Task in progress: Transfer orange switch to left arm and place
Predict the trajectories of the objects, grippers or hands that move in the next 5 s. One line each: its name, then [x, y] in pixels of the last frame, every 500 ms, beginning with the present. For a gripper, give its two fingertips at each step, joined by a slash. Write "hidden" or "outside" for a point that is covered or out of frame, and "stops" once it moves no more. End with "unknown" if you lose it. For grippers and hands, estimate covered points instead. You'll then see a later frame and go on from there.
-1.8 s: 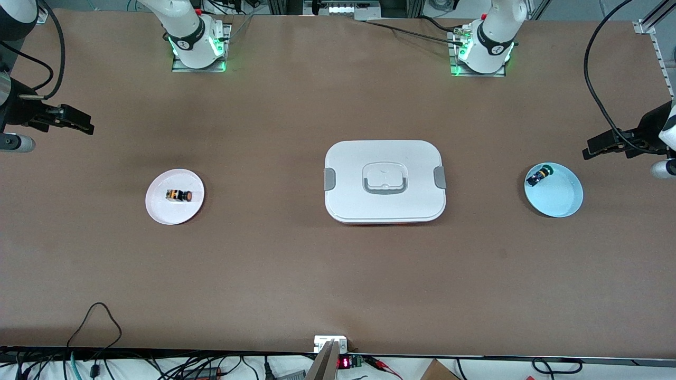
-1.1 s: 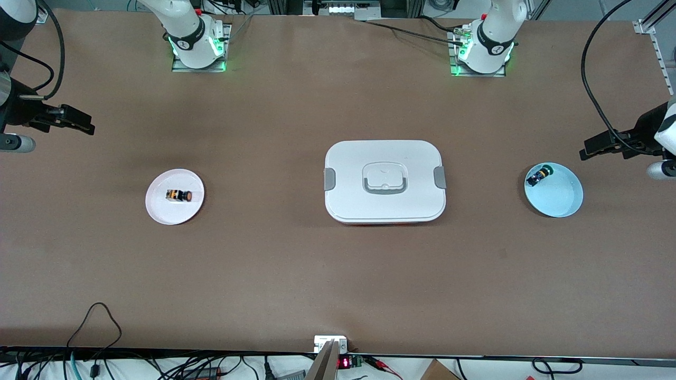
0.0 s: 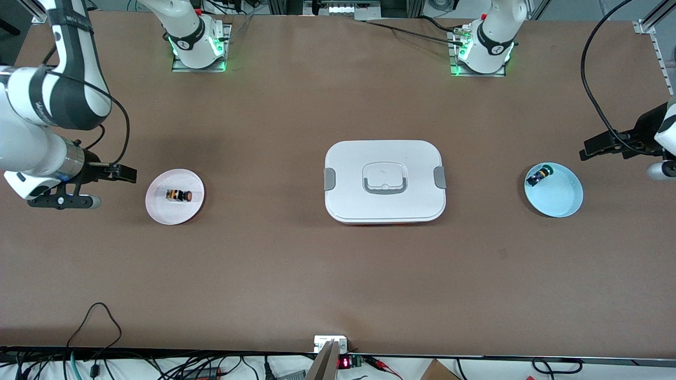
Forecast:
orange and black switch: [179, 195] [179, 195] [179, 195] [179, 195] [179, 195] [179, 195] [179, 195] [179, 194] [188, 185] [215, 170] [243, 155]
robot's left gripper: [582, 156]/[621, 155] [582, 157]/[621, 156] [582, 157]/[621, 156] [582, 158]/[622, 157] [582, 159]/[622, 158] [583, 159]/[622, 158] [583, 159]/[622, 158] [580, 158]/[618, 157] [543, 154]/[572, 157] [483, 161]/[490, 161] [440, 170]/[437, 164]
robot's right gripper: [98, 178]/[133, 179] [136, 185]/[166, 185] [162, 194]/[190, 193] [163, 196]/[190, 196] [166, 195]/[192, 195] [164, 195]/[191, 195] [165, 195]/[191, 195] [169, 197]/[189, 195] [161, 191]/[182, 189] [165, 190]/[188, 184] [234, 168]/[253, 149]

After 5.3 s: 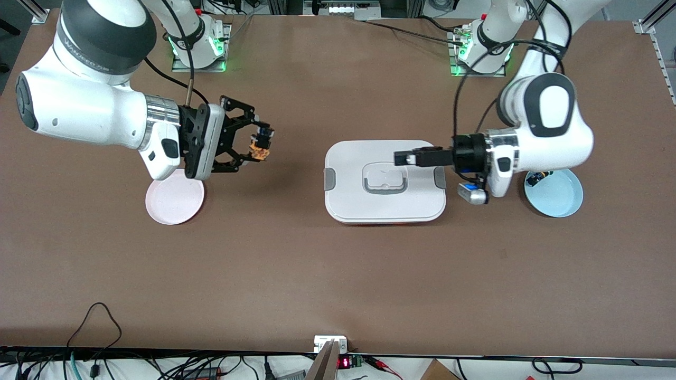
orange and black switch: [261, 145] [286, 135] [298, 135] [305, 137] [311, 137] [313, 137] [313, 137] [313, 137] [315, 138] [338, 146] [385, 165]
robot's left gripper: [394, 160]/[393, 157] [354, 151]/[354, 148] [338, 136]/[337, 135] [313, 121]/[316, 123] [315, 122]/[316, 124] [318, 129]/[317, 130] [318, 136]/[317, 136] [309, 137]/[309, 136] [306, 138]/[307, 139] [327, 155]/[327, 155] [367, 169]/[369, 171]
robot's right gripper: [258, 158]/[266, 128] [291, 147]/[292, 112] [303, 154]/[300, 121] [311, 152]/[308, 118] [316, 151]/[312, 117] [319, 151]/[315, 117] [319, 151]/[315, 117] [319, 151]/[315, 117] [319, 151]/[315, 118] [317, 158]/[312, 114] [291, 178]/[289, 133]

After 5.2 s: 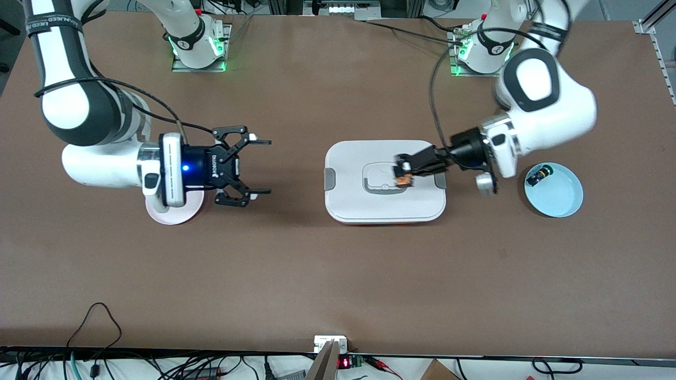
orange and black switch: [402, 172] [510, 175] [551, 166] [559, 178] [560, 185] stops
robot's left gripper: [392, 173]/[396, 176] [502, 176]/[511, 179] [544, 167]/[555, 166] [555, 181]/[565, 180] [553, 190]/[563, 188] [555, 189]/[571, 187] [555, 190]/[584, 187] [584, 181]/[624, 179] [589, 144]/[635, 140] [579, 132]/[623, 129] [565, 130]/[608, 128]
robot's right gripper: [272, 189]/[272, 144] [245, 196]/[248, 159] [204, 190]/[220, 171] [168, 175]/[195, 171] [99, 162]/[138, 159] [50, 160]/[90, 162] [51, 151]/[91, 153] stops

